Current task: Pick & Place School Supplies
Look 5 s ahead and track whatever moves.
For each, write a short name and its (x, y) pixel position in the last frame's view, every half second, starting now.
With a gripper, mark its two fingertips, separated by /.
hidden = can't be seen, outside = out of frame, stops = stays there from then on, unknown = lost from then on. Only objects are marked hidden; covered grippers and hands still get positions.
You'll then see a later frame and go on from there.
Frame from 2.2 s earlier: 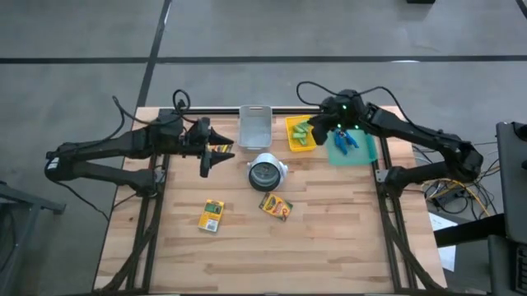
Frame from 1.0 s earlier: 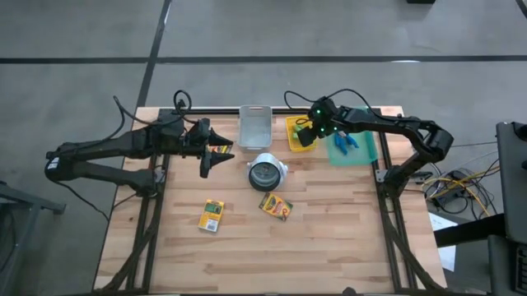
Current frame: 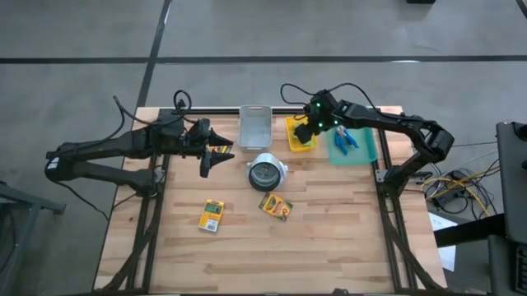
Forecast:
robot's left gripper: (232, 143)/(234, 155) (232, 143)/(234, 155) (232, 143)/(234, 155) (232, 144)/(234, 153) (229, 152)/(232, 159) (215, 159)/(218, 168) (201, 161)/(208, 166) (202, 183)/(210, 188) (206, 192)/(214, 199) (210, 194)/(214, 201) (206, 197)/(209, 201)
robot's right gripper: (294, 135)/(298, 132) (292, 131)/(296, 129) (289, 128)/(292, 126) (273, 142)/(271, 138) (260, 169)/(258, 163) (255, 181)/(254, 176) (252, 190)/(252, 185) (241, 203)/(241, 198) (241, 205)/(240, 201) (245, 201)/(245, 197) (249, 176)/(249, 172)

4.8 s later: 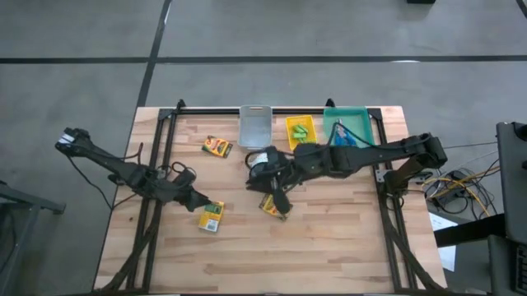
robot's left gripper: (207, 198)/(211, 202) (206, 194)/(209, 198) (210, 195)/(212, 199) (210, 199)/(210, 204) (208, 195)/(209, 199) (209, 190)/(211, 193) (210, 187)/(213, 188) (203, 195)/(207, 196) (202, 199)/(207, 199) (207, 190)/(211, 192) (206, 199)/(210, 203)
robot's right gripper: (247, 189)/(247, 184) (251, 151)/(252, 147) (253, 139)/(254, 135) stops

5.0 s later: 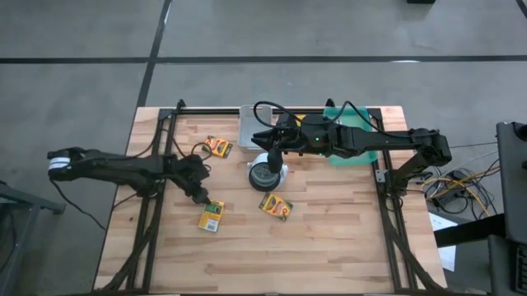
robot's left gripper: (206, 199)/(210, 203) (207, 200)/(211, 204) (209, 202)/(213, 206) (212, 204)/(214, 206) (213, 205)/(213, 205) stops

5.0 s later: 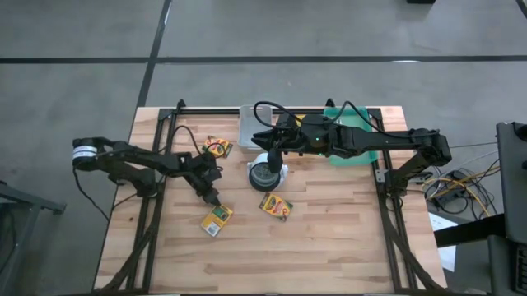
yellow crayon box with barcode: (217, 220) (217, 220) (217, 220) (217, 220) (217, 220) (216, 219) (215, 217) (210, 209) (207, 206) hidden hidden
robot's left gripper: (216, 203)/(219, 206) (221, 196)/(224, 198) (228, 188)/(228, 193) (221, 192)/(224, 197) (212, 216)/(218, 219) (207, 230)/(213, 234) (202, 226)/(207, 231) (197, 207)/(202, 214) (193, 207)/(199, 213) (213, 200)/(220, 205) (216, 216)/(224, 220)

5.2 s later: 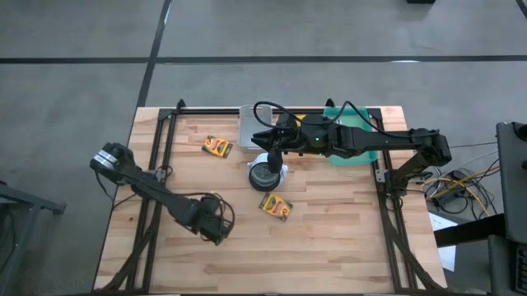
robot's left gripper: (210, 220)/(218, 223) (201, 221)/(208, 224) (192, 210)/(199, 214) (189, 190)/(195, 195) (187, 203)/(195, 206) (199, 206)/(207, 203) (205, 207)/(211, 204) (202, 207)/(209, 204) (203, 206)/(209, 203) (206, 210)/(211, 207) (204, 212)/(209, 208)

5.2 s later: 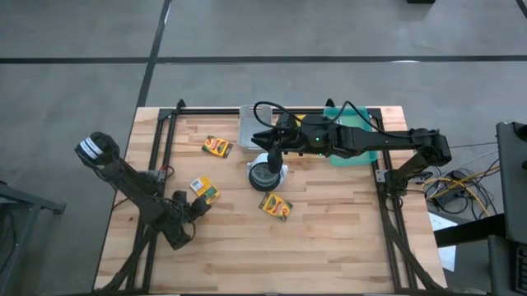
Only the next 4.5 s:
yellow crayon box with barcode: (205, 190) (205, 189) (205, 189) (205, 188) (205, 188) (205, 187) (205, 187) (203, 187) (203, 183) (204, 177)
robot's left gripper: (204, 210)/(210, 206) (206, 206)/(212, 202) (206, 203)/(211, 199) (205, 203)/(209, 200) (205, 202)/(207, 201) (206, 202)/(207, 202) (207, 202)/(208, 202) (207, 200)/(207, 200) (208, 195)/(208, 195) (211, 184)/(211, 184)

